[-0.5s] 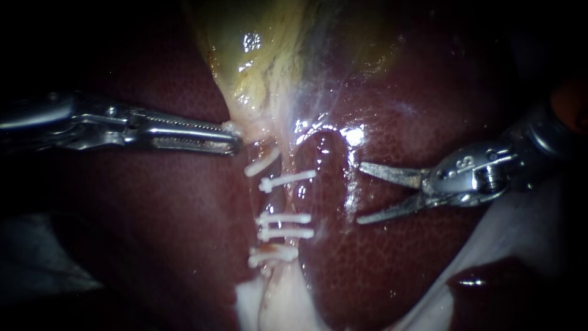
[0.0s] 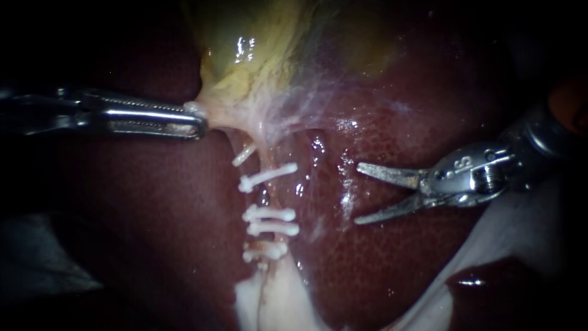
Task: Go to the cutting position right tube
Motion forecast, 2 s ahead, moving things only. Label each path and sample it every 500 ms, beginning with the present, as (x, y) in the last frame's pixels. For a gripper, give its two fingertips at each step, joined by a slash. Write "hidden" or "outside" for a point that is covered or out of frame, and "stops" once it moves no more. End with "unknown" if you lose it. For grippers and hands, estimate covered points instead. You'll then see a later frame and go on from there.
tissue tube with white clips: (274, 198) (274, 199) (273, 199) (268, 200) (262, 200)
right gripper: (356, 166)/(355, 222) (304, 179)/(297, 228) (276, 187)/(273, 225) (250, 193)/(247, 231) (216, 185)/(215, 220)

